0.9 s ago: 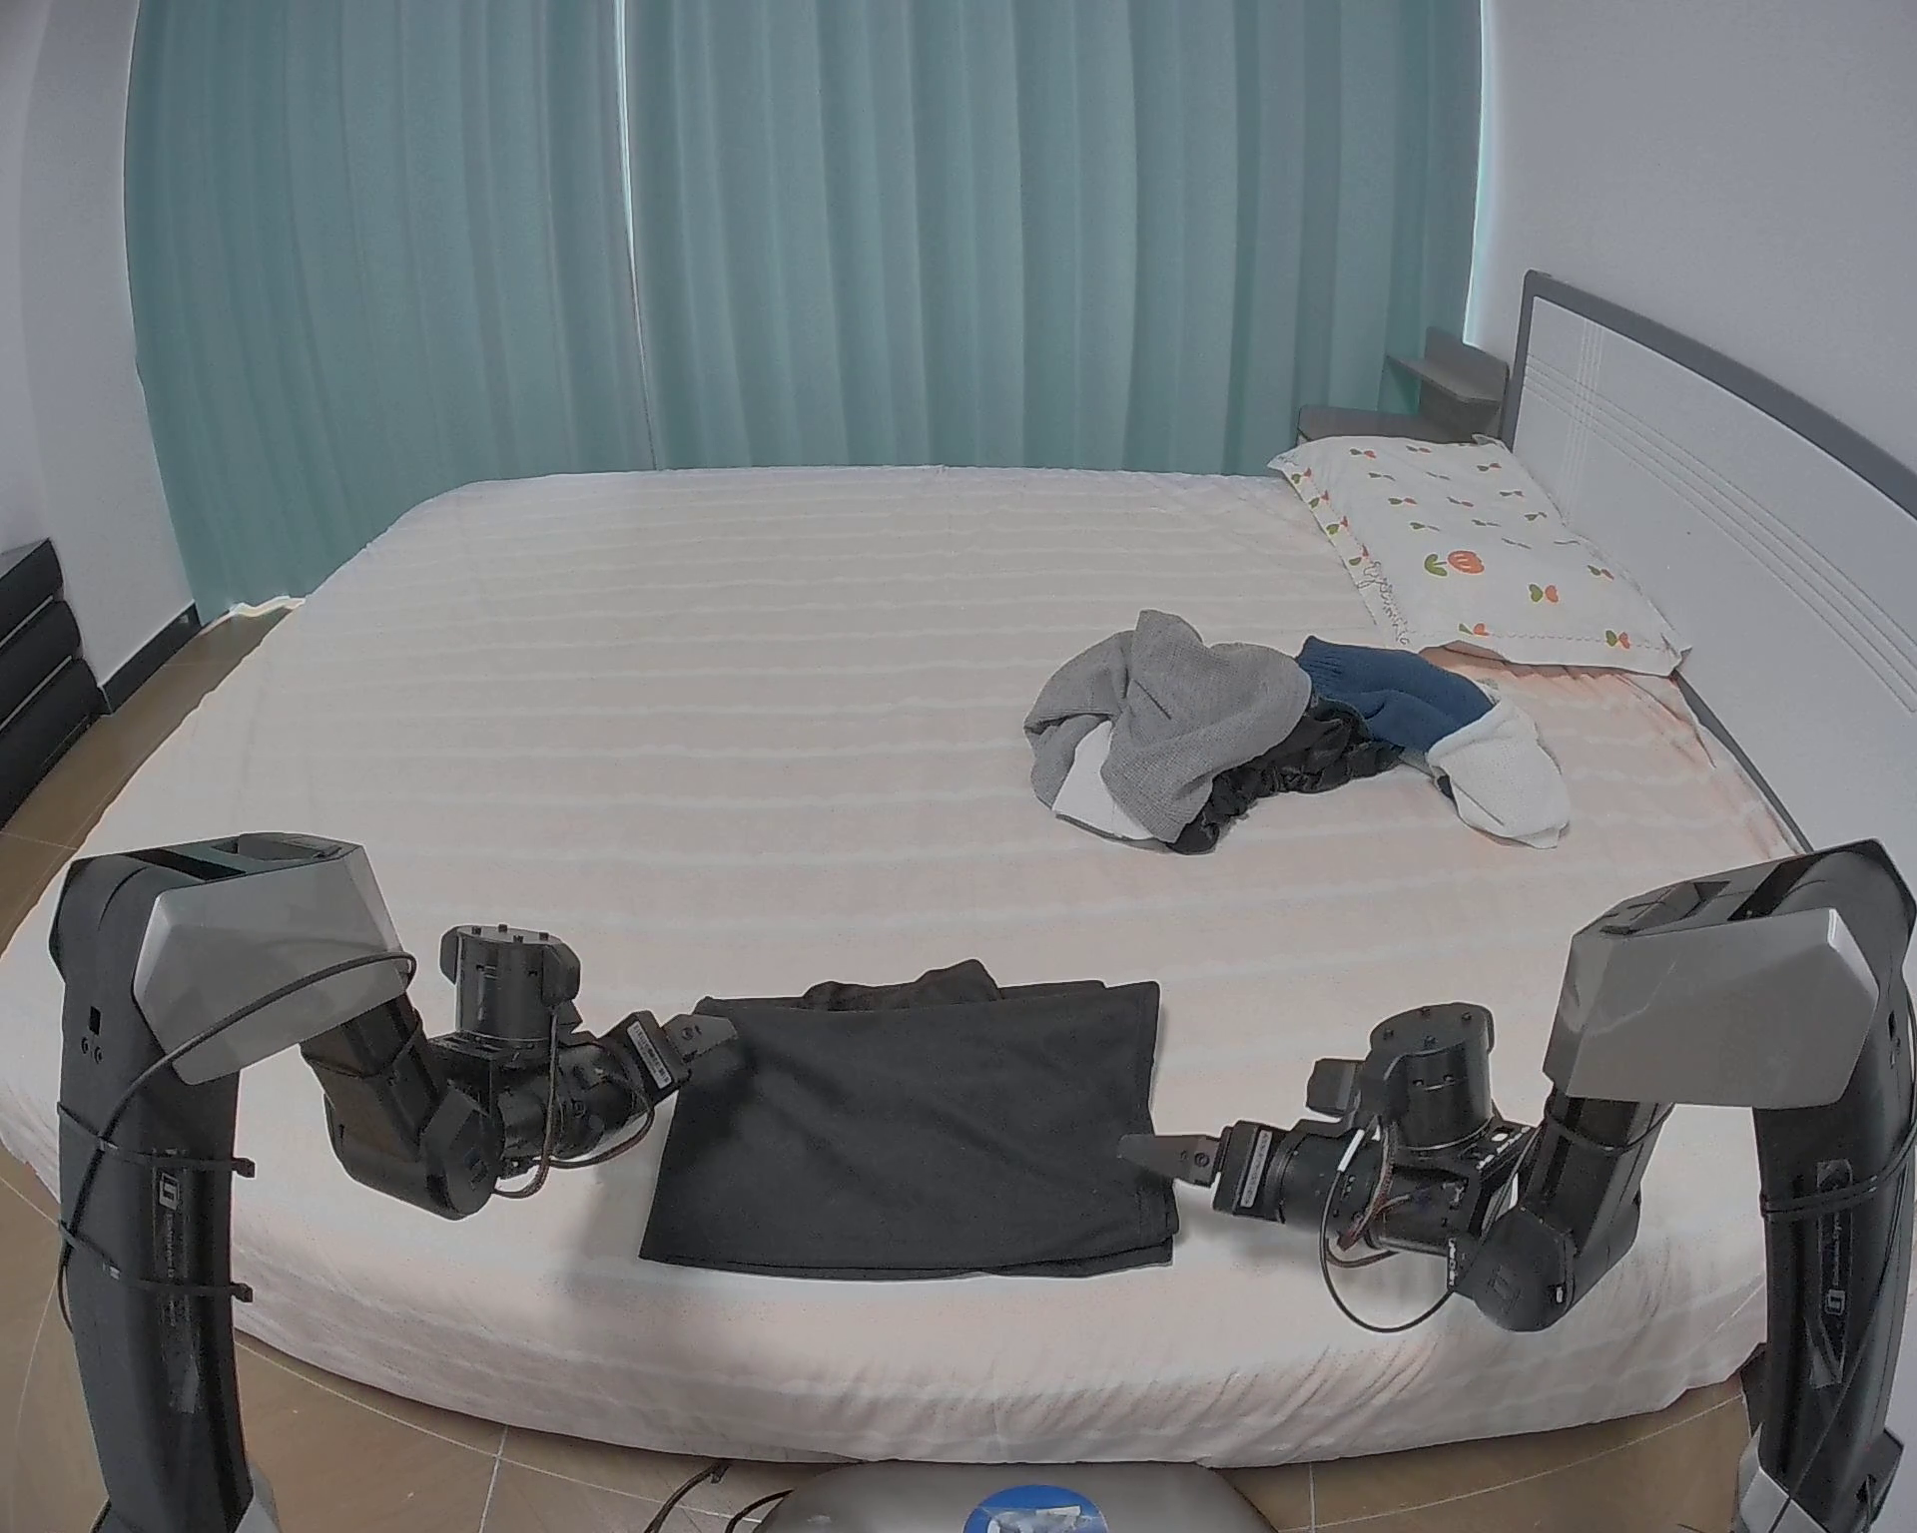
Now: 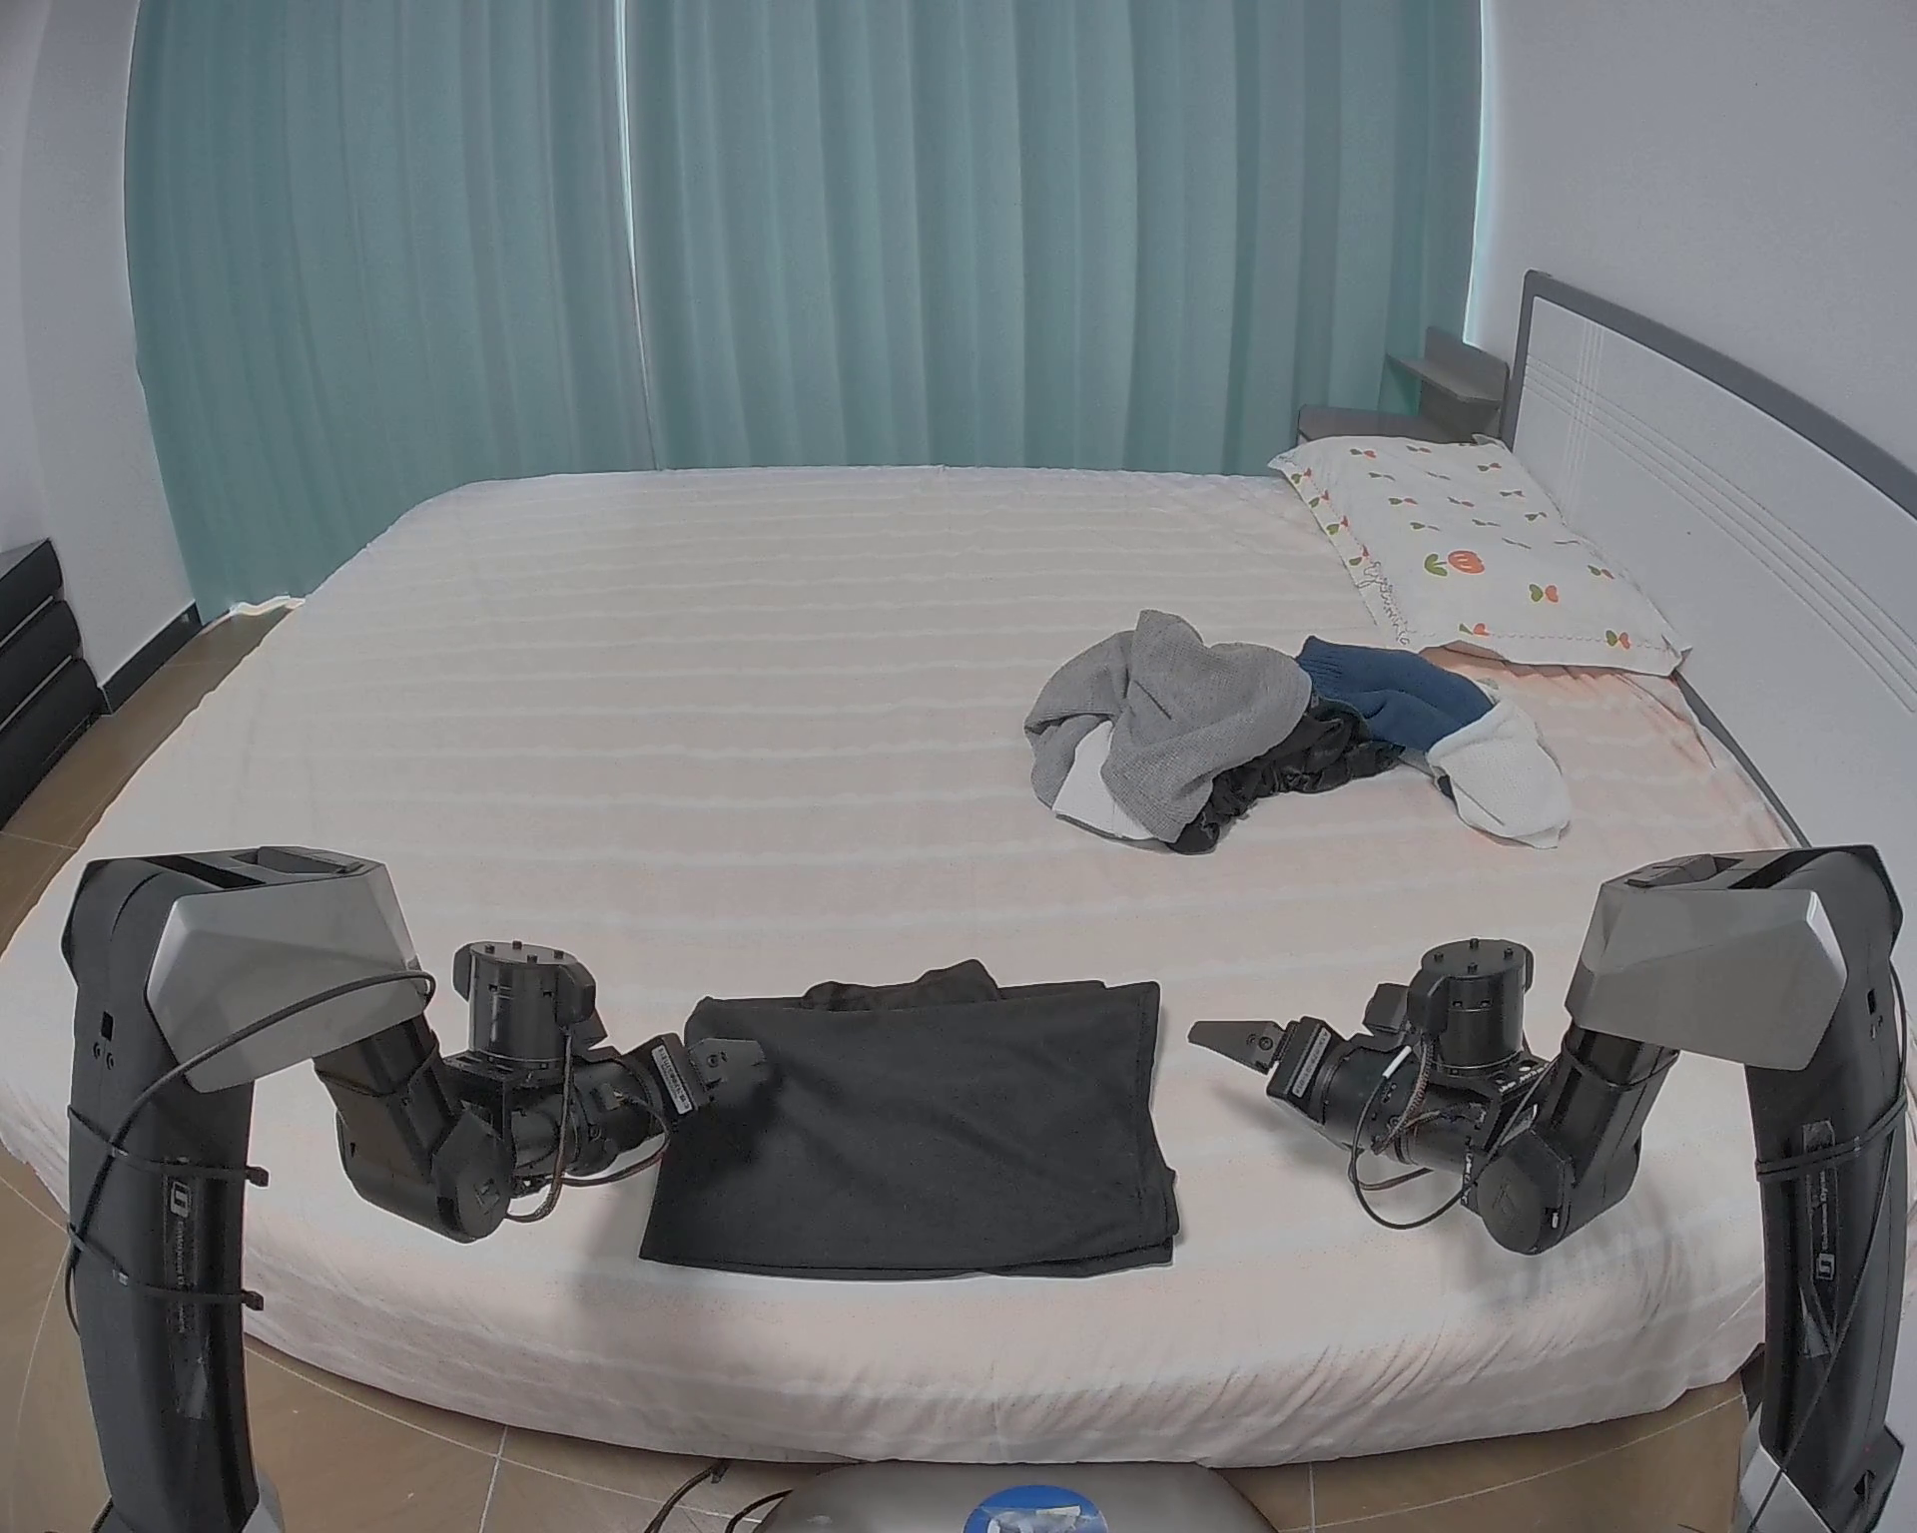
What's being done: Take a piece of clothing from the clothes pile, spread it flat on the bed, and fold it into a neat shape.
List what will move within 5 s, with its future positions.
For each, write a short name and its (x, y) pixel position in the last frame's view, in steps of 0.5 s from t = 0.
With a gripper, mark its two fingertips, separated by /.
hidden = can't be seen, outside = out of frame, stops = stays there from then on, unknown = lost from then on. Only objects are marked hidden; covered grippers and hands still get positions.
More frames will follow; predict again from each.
folded black garment: (917, 1132) (917, 1132) (918, 1132) (925, 1134) (931, 1137) (931, 1141) (932, 1144) (939, 1148) (956, 1157) stops
robot's left gripper: (661, 1106)/(757, 1056) (709, 1092)/(716, 1089) (702, 1089)/(709, 1086) (701, 1086)/(707, 1082) (699, 1088)/(706, 1084) (702, 1093)/(708, 1089) (702, 1093)/(709, 1090) (702, 1095)/(709, 1092) (721, 1114)/(728, 1111) (688, 1148)/(791, 1104) (657, 1073)/(751, 1010)

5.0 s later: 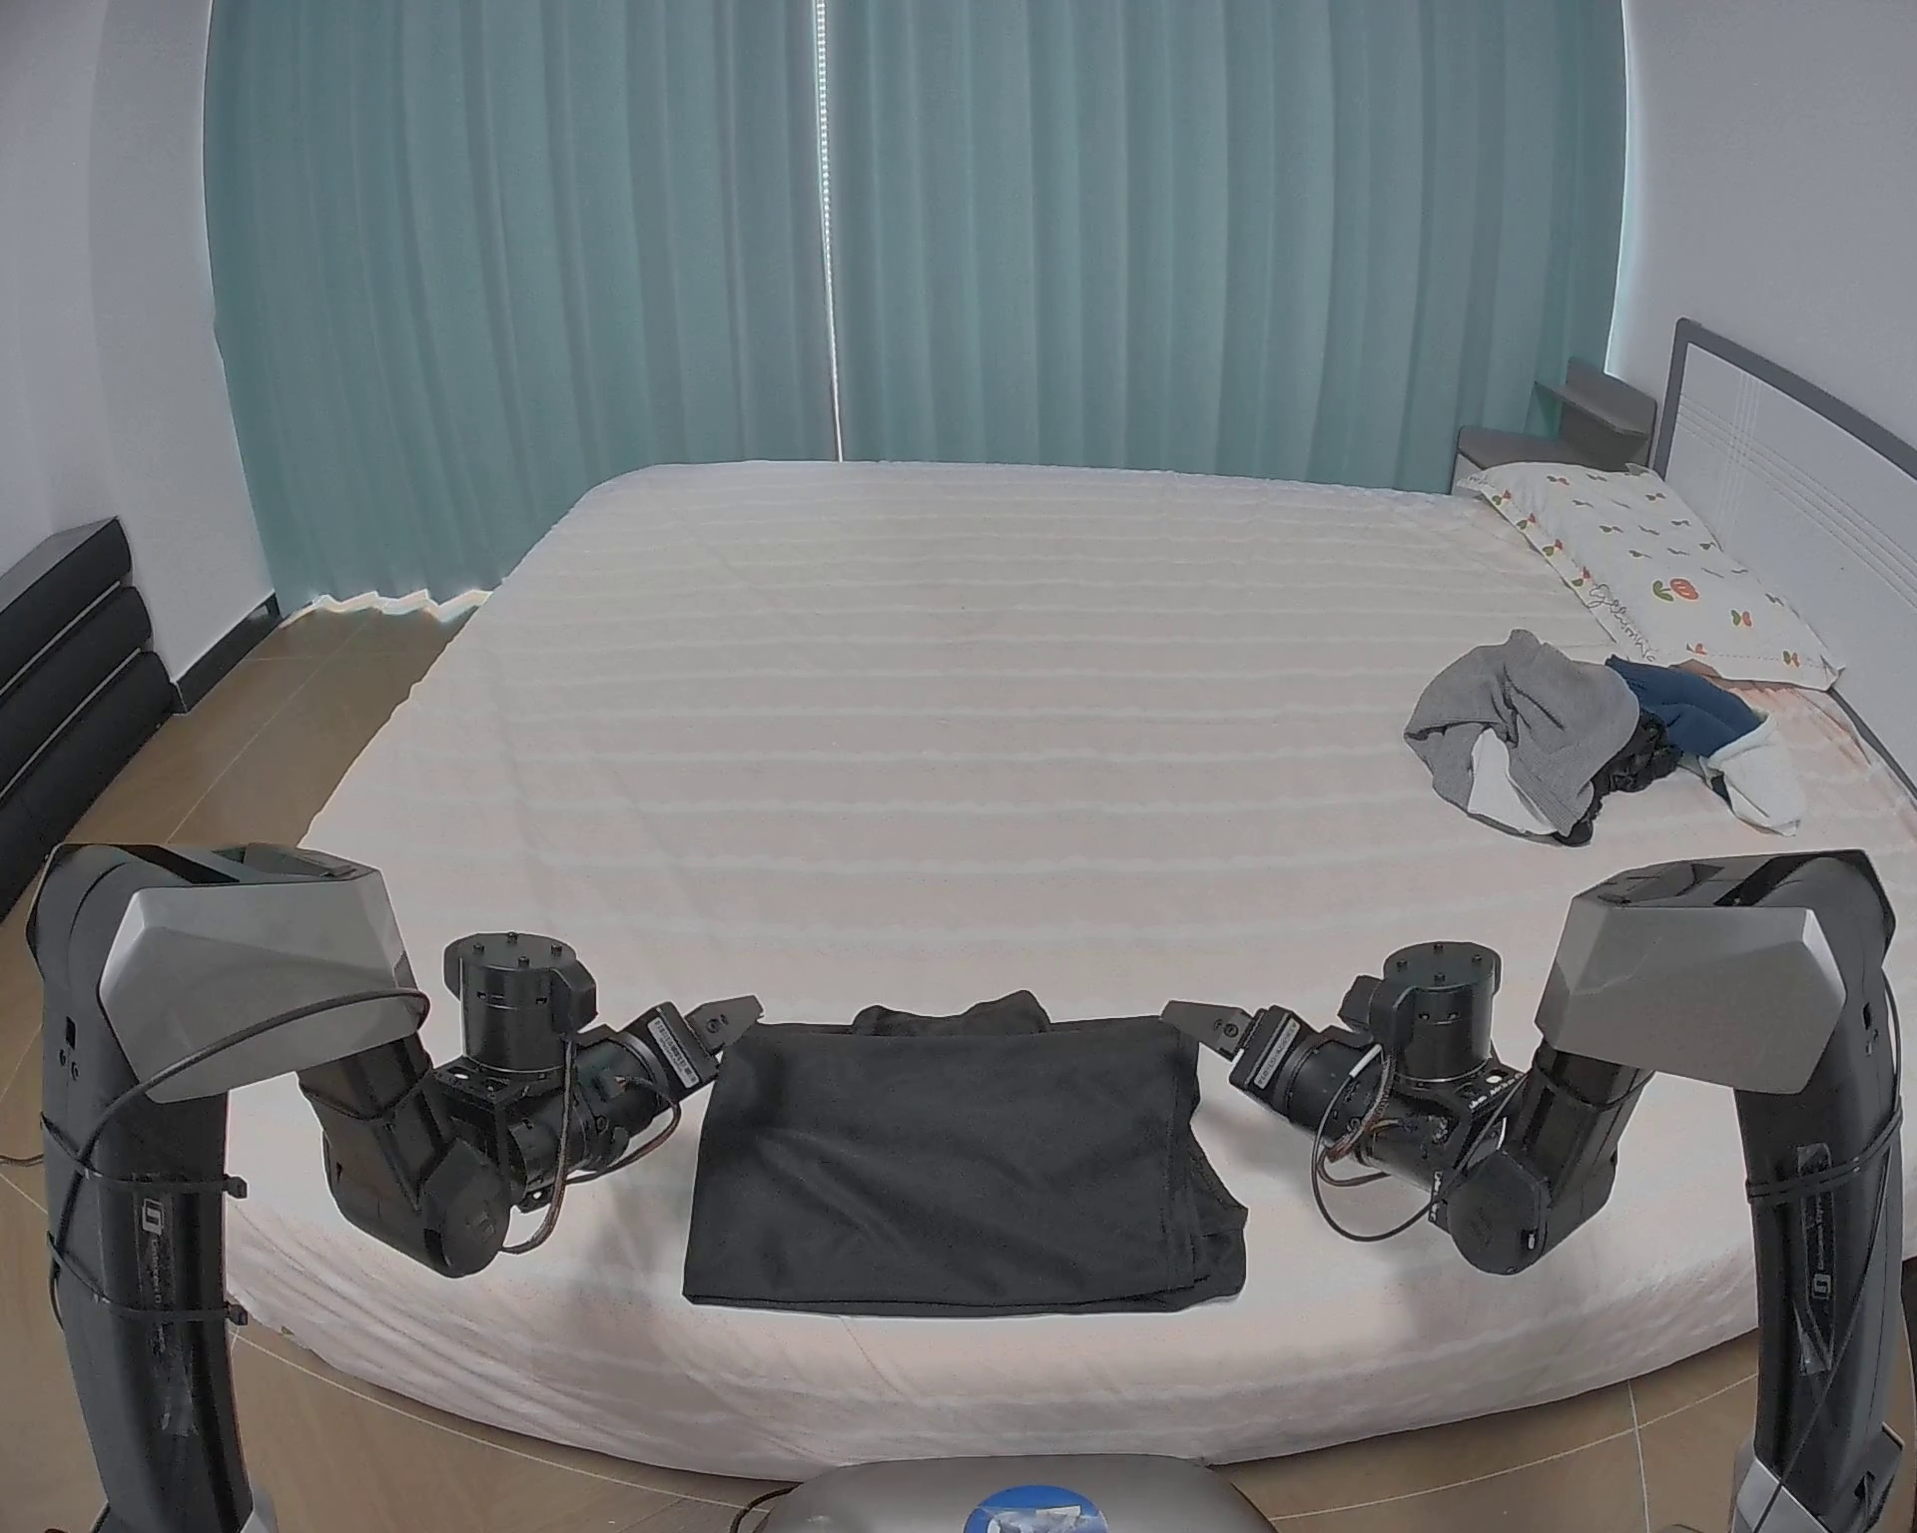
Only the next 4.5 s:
robot's left gripper: (657, 1073)/(751, 1010) (559, 950)/(664, 885) (377, 779)/(494, 697) (142, 814)/(263, 750) outside/(80, 1050) outside outside/(47, 1227) (40, 1239)/(158, 1292) (83, 1259)/(210, 1336) (118, 1277)/(246, 1370)
robot's right gripper: (1175, 997)/(1254, 1057) (1258, 940)/(1347, 1006) (1471, 859)/(1574, 900) (1757, 941)/(1838, 937) (1853, 1185)/outside outside outside (1838, 1250)/outside (1823, 1265)/outside (1792, 1297)/(1896, 1228)

